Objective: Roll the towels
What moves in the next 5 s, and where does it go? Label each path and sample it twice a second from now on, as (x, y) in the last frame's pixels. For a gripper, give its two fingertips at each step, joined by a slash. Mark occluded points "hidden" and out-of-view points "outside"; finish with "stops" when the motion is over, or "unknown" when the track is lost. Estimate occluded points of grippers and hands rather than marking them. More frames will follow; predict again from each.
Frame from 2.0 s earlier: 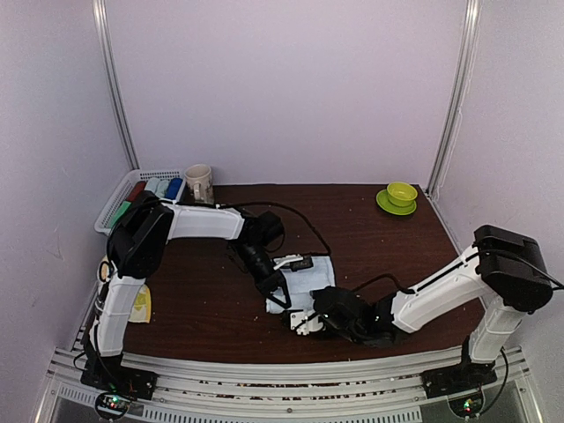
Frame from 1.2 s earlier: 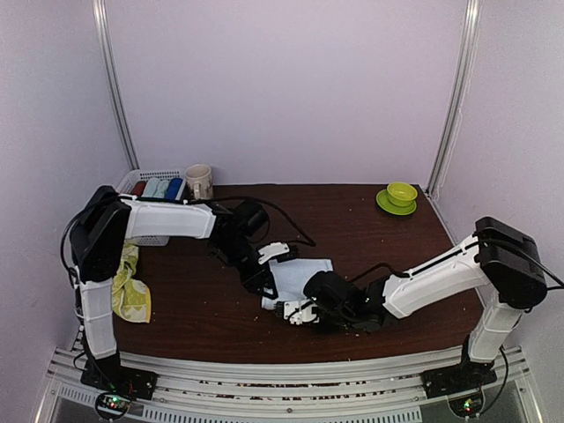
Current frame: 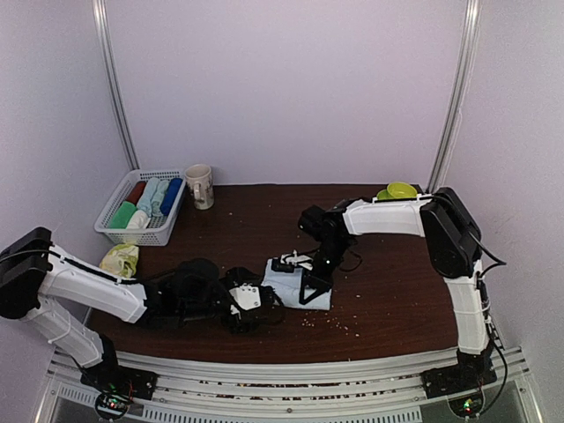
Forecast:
robot's left gripper: (260, 278)/(267, 316) (277, 285)/(277, 317) (281, 295)/(281, 301) (291, 300)/(291, 303) (294, 295)/(295, 298) (295, 295)/(295, 297) (294, 296)/(294, 298) (294, 296)/(294, 298) (292, 293)/(292, 299) (254, 276)/(262, 303) (191, 210)/(222, 233)
robot's right gripper: (303, 303)/(303, 301) (304, 304)/(304, 302) (303, 305)/(303, 303) (326, 289)/(337, 261) (377, 224)/(410, 200) (336, 303)/(347, 263) (324, 308)/(329, 274) (314, 296)/(315, 273) (314, 290)/(314, 287) (312, 295)/(312, 291) (312, 300)/(312, 296)

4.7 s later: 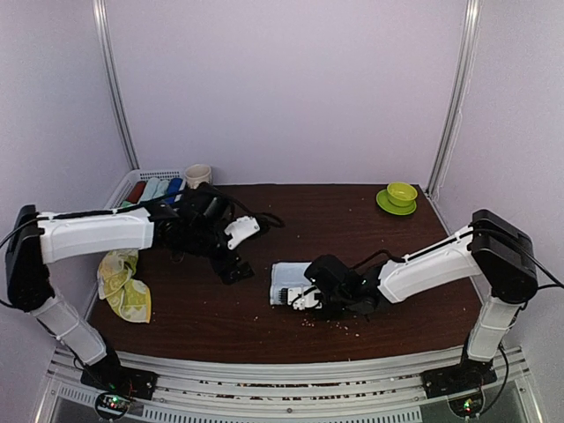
light blue towel: (304, 285) (301, 288) (297, 291) (293, 292) (292, 293) (296, 293) (308, 290) (317, 286) (319, 283) (318, 280) (315, 278)
robot's left gripper: (238, 244)/(253, 274) (190, 211)/(222, 233) (237, 263)/(254, 302) (272, 292)/(274, 327) (282, 290)/(283, 313) (286, 298)/(286, 302) (299, 301)/(299, 306) (316, 296)/(317, 300) (318, 291)/(321, 293) (316, 288)/(318, 288) (313, 287)/(314, 286)
robot's right gripper: (312, 298)/(313, 294) (311, 303)/(311, 298) (304, 305)/(304, 301) (300, 307)/(300, 305) (299, 310)/(299, 308) (302, 313)/(303, 302) (337, 257)/(357, 233) (379, 238)/(413, 232) (375, 260)/(397, 270) (350, 278)/(367, 291) (319, 275)/(331, 291)

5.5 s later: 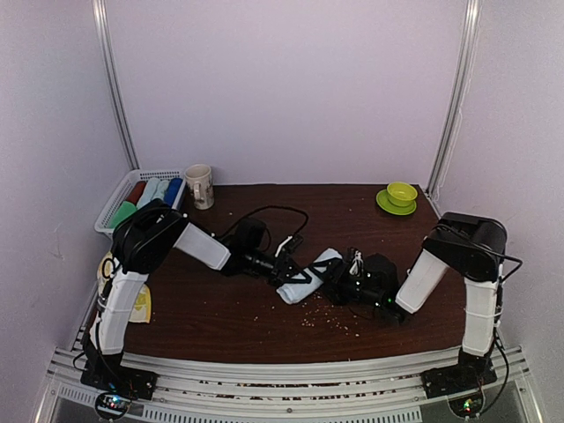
light blue towel: (310, 276) (306, 272) (305, 270) (309, 266) (322, 238) (332, 245) (332, 258) (332, 252) (331, 250) (332, 250) (334, 246)
robot's left gripper: (308, 284)/(309, 283) (306, 280)/(307, 278) (302, 280)/(303, 278) (289, 275)/(298, 273) (282, 259)/(296, 259) (306, 242)/(303, 245) (330, 248)/(324, 254) (337, 257)/(337, 265) (333, 255)/(341, 263) (335, 255)/(343, 266) (335, 255)/(344, 267)
robot's right gripper: (309, 267)/(316, 283) (299, 264)/(307, 281) (302, 267)/(304, 271) (304, 266)/(307, 269) (314, 237)/(318, 238) (327, 247)/(329, 246) (324, 261)/(325, 259) (324, 249)/(327, 247) (324, 248)/(328, 248) (326, 246)/(330, 246) (328, 244)/(331, 244)

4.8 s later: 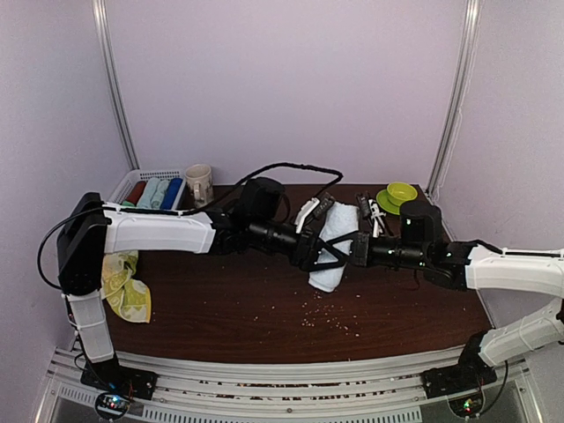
light blue towel: (334, 247) (334, 243) (333, 239) (304, 232) (219, 188) (173, 185) (152, 193) (150, 206) (149, 211) stops
robot's left gripper: (336, 254)/(344, 264) (336, 259)/(348, 271) (339, 258)/(348, 263) (324, 262)/(334, 267) (224, 206)/(234, 207) (153, 183)/(162, 183) (156, 210)/(164, 210) (145, 227)/(154, 227) (139, 234)/(148, 235) (136, 236)/(152, 239) (128, 228)/(149, 232)
robot's right gripper: (328, 244)/(332, 244) (329, 240)/(332, 241) (333, 237)/(336, 238) (336, 226)/(359, 232) (343, 227)/(371, 231) (344, 233)/(371, 232) (342, 241)/(368, 239) stops

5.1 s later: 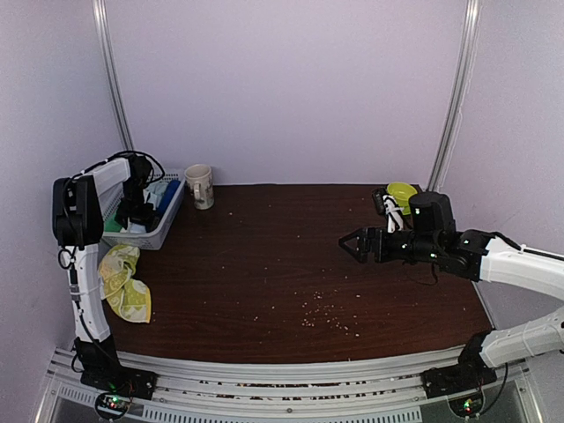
light blue towel: (147, 211) (148, 211) (150, 211) (152, 213) (152, 214) (152, 214) (153, 215) (154, 215) stops
robot's left gripper: (127, 229)/(149, 233) (129, 226)/(148, 230) (140, 230)/(146, 231) (152, 232)/(157, 232) (141, 233)/(156, 234) (138, 212)/(156, 212) (142, 215)/(159, 214) (155, 218)/(157, 218) (158, 217)/(160, 217) (164, 223)/(166, 223) (163, 226)/(167, 226)
robot's right gripper: (339, 243)/(364, 240) (338, 244)/(363, 241) (337, 245)/(362, 242) (337, 246)/(361, 243) (336, 246)/(361, 243) (336, 246)/(360, 243) (336, 246)/(360, 242) (335, 246)/(360, 243) (334, 249)/(358, 245) stops

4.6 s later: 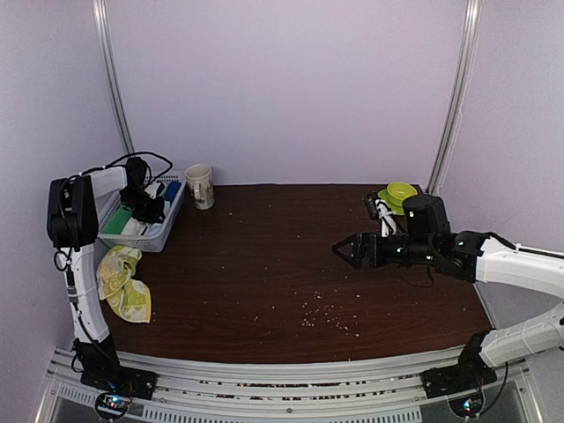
yellow-green patterned towel: (124, 285) (124, 285) (124, 285) (124, 286) (124, 288) (129, 288) (213, 267) (273, 258) (288, 264) (288, 264) (295, 260)
robot's left gripper: (164, 224)/(166, 223) (161, 226)/(169, 226) (145, 213)/(170, 212) (116, 213)/(146, 208) (115, 264)/(145, 256) (134, 260)/(134, 260) (206, 235)/(206, 235) (276, 228)/(276, 228) (282, 238)/(282, 238) (287, 230)/(287, 230) (304, 215)/(304, 215)
robot's right gripper: (333, 249)/(357, 245) (331, 252)/(355, 247) (329, 249)/(354, 244) (310, 258)/(337, 246) (290, 280)/(318, 263) (285, 280)/(314, 263) (292, 277)/(319, 251) (289, 297)/(313, 270) (313, 272)/(331, 256) (293, 291)/(314, 268) (272, 282)/(301, 269)

